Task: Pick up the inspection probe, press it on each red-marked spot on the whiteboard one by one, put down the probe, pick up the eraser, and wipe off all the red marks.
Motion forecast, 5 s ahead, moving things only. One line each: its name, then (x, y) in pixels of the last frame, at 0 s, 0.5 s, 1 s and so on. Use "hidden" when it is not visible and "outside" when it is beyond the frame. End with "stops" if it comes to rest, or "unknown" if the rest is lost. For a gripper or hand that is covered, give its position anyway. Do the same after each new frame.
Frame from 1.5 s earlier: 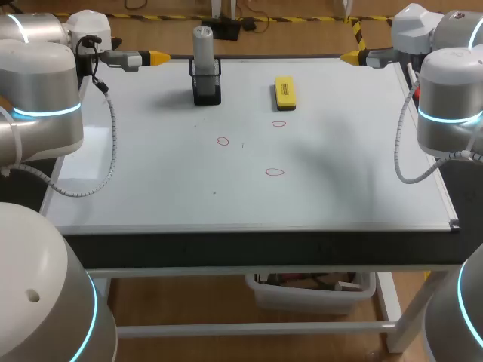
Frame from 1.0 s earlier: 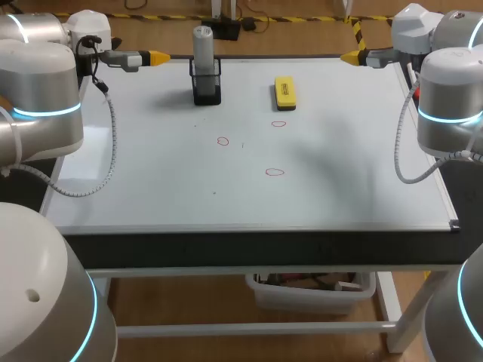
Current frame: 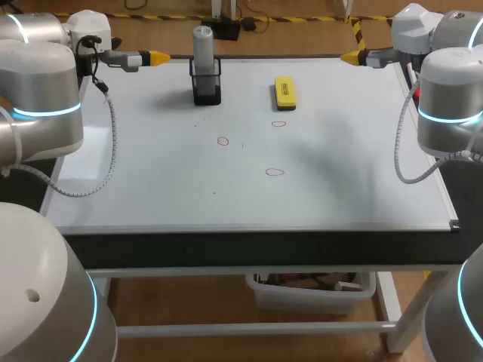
robot's left gripper: (142, 48) (142, 48) (142, 48) (150, 44) (163, 44) (184, 41) (200, 43) (213, 44) (215, 44) (211, 45) (210, 40)

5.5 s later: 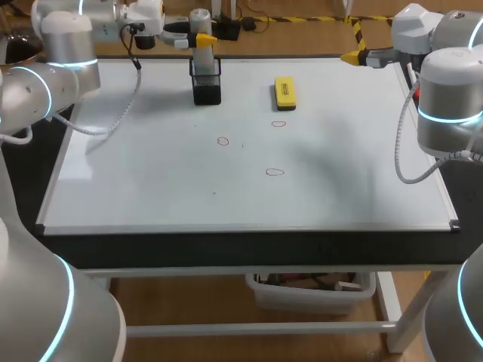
grey inspection probe: (202, 46) (200, 36) (190, 29) (166, 40) (148, 59) (143, 70) stops
robot's left gripper: (212, 30) (209, 20) (197, 9) (172, 22) (154, 44) (150, 52) stops
robot's right gripper: (366, 40) (366, 40) (366, 40) (366, 40) (366, 40) (366, 40) (356, 39) (335, 39) (333, 35) (332, 33) (320, 43)

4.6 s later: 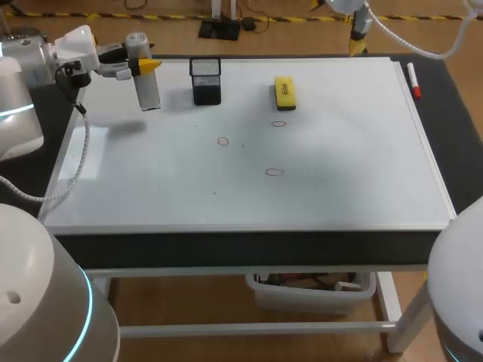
yellow whiteboard eraser: (285, 94) (285, 94) (285, 94) (285, 94) (285, 94) (285, 94) (285, 94) (293, 89) (301, 85) (314, 84) (340, 95)
robot's right gripper: (332, 33) (316, 46) (296, 63) (288, 76) (287, 87) (289, 91) (287, 90) (288, 92) (294, 86) (316, 80) (345, 94)

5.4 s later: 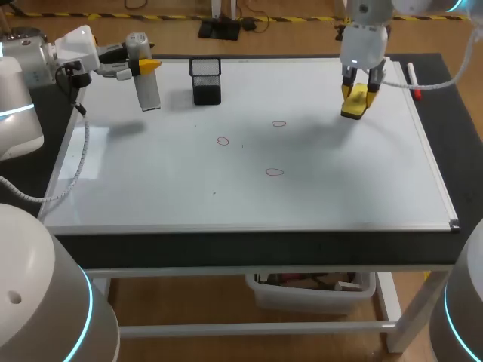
grey inspection probe: (144, 72) (144, 72) (144, 72) (158, 79) (190, 96) (212, 105) (219, 106) (221, 107) (221, 107) (209, 103) (186, 95)
yellow whiteboard eraser: (355, 102) (360, 104) (364, 105) stops
robot's left gripper: (150, 53) (150, 53) (150, 53) (161, 57) (198, 81) (223, 88) (229, 90) (230, 91) (231, 91) (231, 88) (206, 74)
robot's right gripper: (359, 100) (365, 103) stops

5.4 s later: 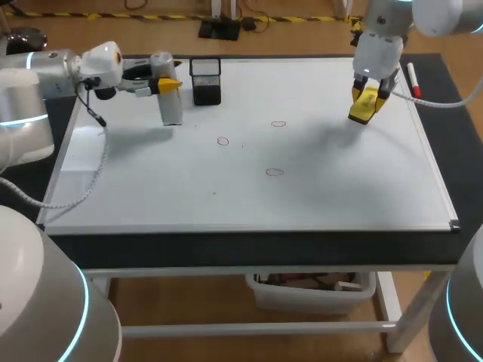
grey inspection probe: (168, 89) (141, 91) (128, 95) stops
yellow whiteboard eraser: (365, 106) (365, 106) (361, 106) (311, 107) (264, 113) (231, 123) (212, 130) (218, 132) (224, 134) (231, 133) (244, 124)
robot's left gripper: (174, 71) (148, 73) (134, 76) stops
robot's right gripper: (368, 104) (368, 104) (364, 105) (311, 104) (259, 113) (228, 121) (212, 129) (213, 134) (220, 135) (233, 134) (243, 128)

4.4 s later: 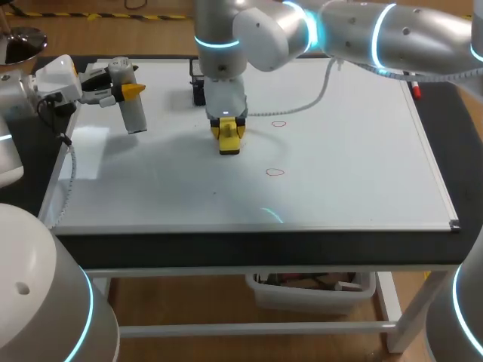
grey inspection probe: (128, 95) (128, 95) (128, 95) (128, 95) (128, 95) (128, 95) (162, 100) (212, 104) (245, 101) (269, 97) (277, 92)
yellow whiteboard eraser: (229, 135) (241, 126) (266, 116) (309, 110) (350, 116) (362, 120) stops
robot's left gripper: (134, 76) (134, 76) (134, 76) (134, 76) (134, 76) (134, 76) (164, 80) (224, 89) (258, 83) (281, 80) (289, 73)
robot's right gripper: (230, 135) (241, 131) (264, 111) (314, 107) (356, 115) (366, 119) stops

